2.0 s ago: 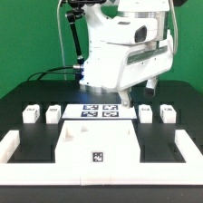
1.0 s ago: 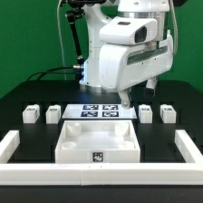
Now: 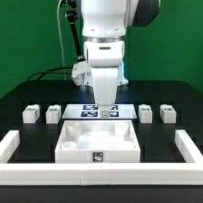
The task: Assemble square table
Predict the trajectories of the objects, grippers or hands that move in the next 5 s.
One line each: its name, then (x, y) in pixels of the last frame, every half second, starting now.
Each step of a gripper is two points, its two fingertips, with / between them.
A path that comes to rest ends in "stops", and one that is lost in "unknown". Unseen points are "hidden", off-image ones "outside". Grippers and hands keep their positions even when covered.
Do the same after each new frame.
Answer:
white square tabletop: (98, 141) (98, 141) (98, 142) (98, 144) (103, 145) (128, 148) (144, 149) stops
gripper: (103, 117)/(101, 106) (100, 137)/(99, 123) (99, 134)/(99, 126) (99, 131)/(99, 129) (99, 131)/(99, 129) (125, 136)/(125, 135) (140, 136)/(140, 134) (140, 140)/(139, 132) (140, 144)/(138, 129) (140, 144)/(137, 129) (146, 124)/(152, 111)

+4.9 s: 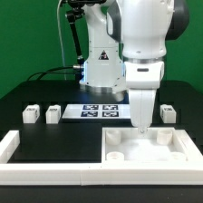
white table leg: (168, 114) (168, 114) (168, 114) (168, 114) (168, 114) (168, 114) (168, 114) (168, 114) (169, 114) (170, 112) (169, 103)
gripper: (144, 130)/(146, 116) (155, 112)/(169, 102) (151, 111)/(172, 103) (164, 108)/(191, 106) (164, 108)/(190, 106) (167, 112)/(192, 110) (163, 109)/(188, 108) (163, 110)/(187, 110) (160, 113)/(184, 113) (167, 113)/(177, 113) (167, 113)/(177, 113)

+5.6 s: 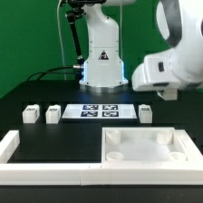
white table leg: (167, 92) (167, 82) (167, 71) (170, 77) (174, 90) (178, 103) (180, 113) (181, 120) (182, 125) (180, 127) (179, 131)
gripper: (162, 87)/(173, 87) (163, 88)/(174, 87) (161, 64)/(174, 63) (154, 72)/(168, 70) (154, 70)/(169, 69) (165, 88)/(180, 87) (171, 109)/(186, 106) (172, 119)/(187, 117) (173, 119)/(188, 117) (169, 120)/(184, 118) (170, 125)/(185, 123)

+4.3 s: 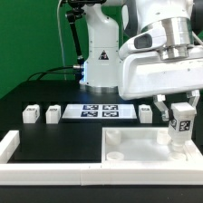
white table leg: (181, 126) (178, 129) (180, 135) (181, 138) (180, 138) stops
gripper: (172, 119)/(187, 117) (169, 123)/(184, 121) (171, 129)/(186, 127) (172, 131)/(187, 129) (171, 132)/(187, 129) (162, 133)/(195, 128) (162, 133)/(195, 128) (165, 131)/(199, 125) (164, 131)/(198, 123) (171, 131)/(191, 127) (172, 130)/(189, 129)

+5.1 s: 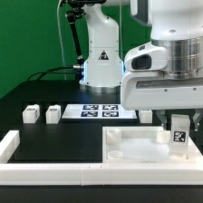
gripper: (172, 130)/(189, 129) (177, 130)/(190, 134) (180, 129)/(194, 136) (173, 127)/outside (169, 131)/outside (177, 132)/(197, 129) (175, 131)/(193, 131) (174, 130)/(189, 133) (179, 131)/(189, 135) (168, 132)/(201, 134) (163, 135)/(200, 132)

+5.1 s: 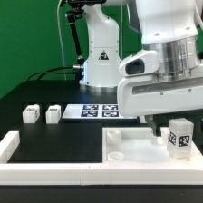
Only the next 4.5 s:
gripper: (162, 135)/(199, 131) (163, 136)/(197, 129) (170, 134)/(187, 133) (172, 132)/(184, 135) (176, 131)/(186, 136) (165, 132)/(199, 134) (164, 135)/(201, 131) (166, 137)/(194, 132) (172, 135)/(188, 134) (174, 133)/(188, 136)

